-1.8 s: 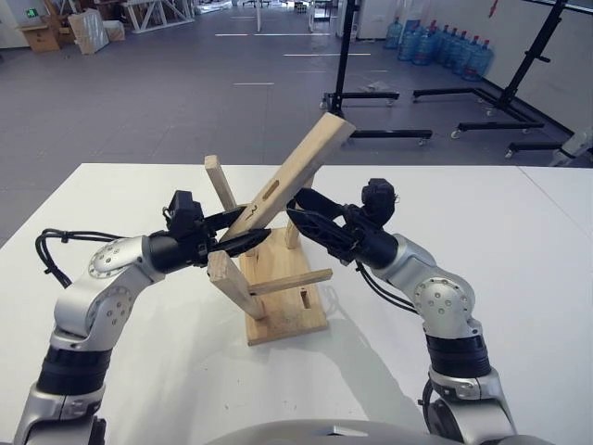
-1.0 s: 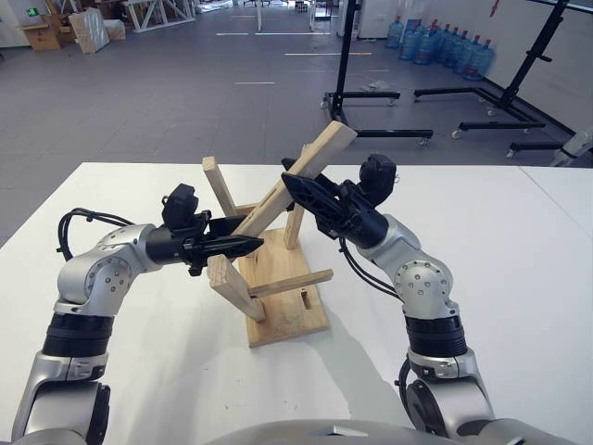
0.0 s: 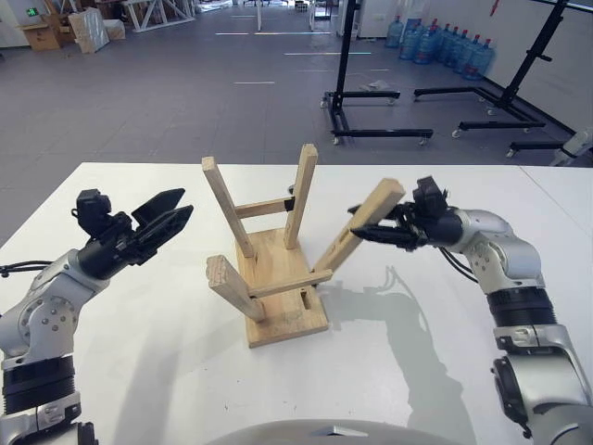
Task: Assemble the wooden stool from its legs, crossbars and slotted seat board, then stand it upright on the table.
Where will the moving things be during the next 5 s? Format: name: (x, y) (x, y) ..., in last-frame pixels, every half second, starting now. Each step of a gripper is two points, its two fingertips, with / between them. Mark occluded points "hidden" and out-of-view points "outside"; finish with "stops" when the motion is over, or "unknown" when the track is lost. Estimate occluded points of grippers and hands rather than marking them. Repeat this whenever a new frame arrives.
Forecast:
wooden stool leg: (355, 234) (345, 280) (343, 266) (331, 274) (328, 274) (322, 269) (316, 263) (310, 261) (305, 259) (302, 261) (293, 264)
wooden stool frame with slotted seat: (271, 260) (255, 261) (250, 262) (250, 262) (250, 262) (250, 257) (250, 251) (246, 248) (243, 247) (241, 247) (236, 249)
left gripper: (184, 189)/(194, 207) (170, 185)/(182, 197) (167, 186)/(180, 197) (169, 192)/(185, 205) (136, 181)/(148, 197) (155, 186)/(168, 202) (173, 191)/(189, 208) (171, 191)/(186, 208) (165, 190)/(179, 206) (160, 190)/(175, 205) (148, 188)/(163, 201)
right gripper: (347, 210)/(350, 230) (335, 253)/(342, 277) (334, 238)/(339, 263) (322, 249)/(325, 273) (321, 248)/(322, 270) (314, 246)/(316, 269) (307, 244)/(309, 269) (300, 242)/(302, 267) (294, 241)/(295, 266) (291, 243)/(292, 268) (283, 247)/(281, 272)

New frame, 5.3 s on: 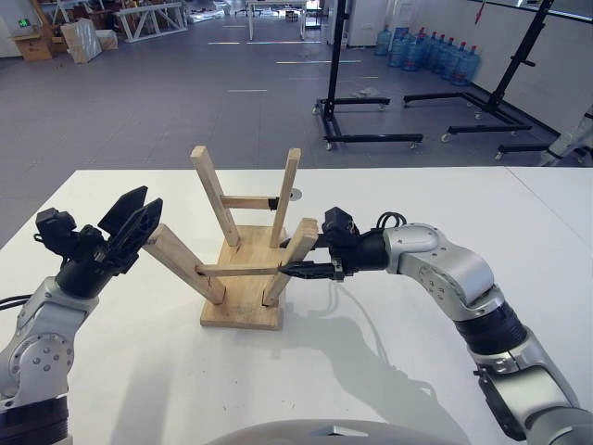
wooden stool leg: (289, 262) (293, 261) (293, 260) (300, 252) (314, 248) (323, 247) (321, 240) (336, 249) (352, 259) (352, 251) (353, 252)
wooden stool frame with slotted seat: (236, 249) (235, 246) (236, 244) (246, 236) (264, 233) (273, 233) (271, 231) (284, 236) (298, 241) stops
left gripper: (147, 186)/(162, 199) (161, 187)/(174, 203) (167, 182)/(181, 197) (191, 174)/(209, 190) (218, 171)/(237, 188) (232, 174)/(250, 190) (232, 174)/(252, 188) (246, 180)/(264, 197) (260, 186)/(276, 205) (260, 181)/(277, 196) (261, 170)/(281, 186)
right gripper: (280, 244)/(278, 269) (281, 244)/(283, 270) (281, 243)/(283, 269) (289, 235)/(291, 260) (304, 233)/(305, 257) (312, 233)/(314, 256) (308, 227)/(311, 248) (316, 253)/(315, 275) (323, 280)/(319, 302) (343, 255)/(338, 279) (394, 192)/(386, 222)

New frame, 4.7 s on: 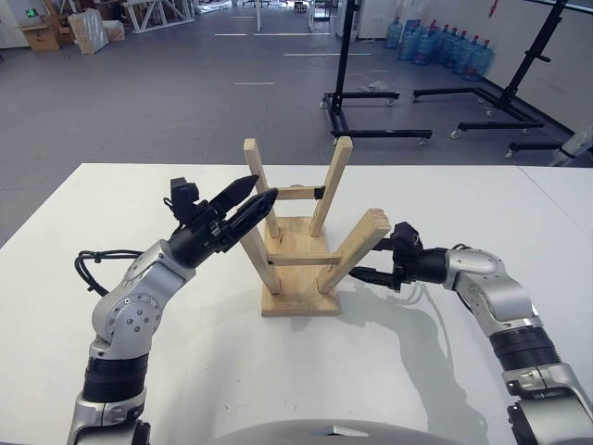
wooden stool leg: (351, 252) (355, 251) (356, 251) (355, 247) (355, 245) (339, 251) (267, 282) (225, 291) (211, 289) (215, 252) (227, 263)
wooden stool frame with slotted seat: (296, 238) (296, 239) (297, 239) (297, 237) (297, 232) (295, 235) (281, 248) (278, 260) (276, 266) (280, 260) (288, 292)
left gripper: (258, 175)/(277, 189) (263, 167)/(284, 184) (256, 151)/(277, 168) (261, 165)/(281, 177) (222, 142)/(247, 150) (197, 157)/(219, 174) (185, 157)/(205, 179) (186, 179)/(206, 203) (172, 203)/(196, 225) (167, 210)/(189, 234) (177, 226)/(202, 248)
right gripper: (355, 246)/(348, 272) (421, 156)/(410, 188) (418, 75)/(421, 115) (339, 155)/(335, 195) (377, 121)/(372, 149) (387, 176)/(368, 198) (360, 223)/(349, 248) (333, 265)/(325, 297) (319, 280)/(313, 301) (322, 277)/(317, 291) (335, 277)/(333, 284)

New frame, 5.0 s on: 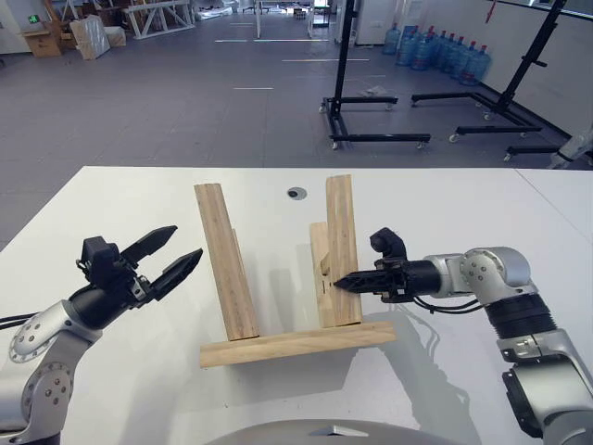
wooden stool leg: (227, 263) (240, 250) (240, 249) (241, 244) (244, 234) (247, 224) hidden hidden hidden (231, 180) (234, 181)
wooden stool frame with slotted seat: (288, 292) (296, 279) (296, 278) (298, 271) (302, 257) (306, 242) (305, 223) (299, 201) (279, 191) (270, 186) (273, 187)
left gripper: (177, 226)/(202, 248) (148, 229)/(176, 248) (193, 284)/(209, 320) (222, 312)/(231, 354) (227, 298)/(236, 330) (232, 284)/(242, 305) (220, 251)/(230, 263) (198, 205)/(208, 209) (195, 185)/(197, 179) (192, 152)/(195, 143) (186, 136)/(193, 130)
right gripper: (335, 277)/(333, 284) (342, 267)/(340, 261) (371, 277)/(371, 292) (389, 275)/(388, 302) (389, 256)/(387, 280) (389, 237)/(385, 257) (387, 212)/(383, 222) (384, 183)/(381, 178) (358, 170)/(355, 163) (335, 147)/(341, 138) (360, 120)/(363, 108)

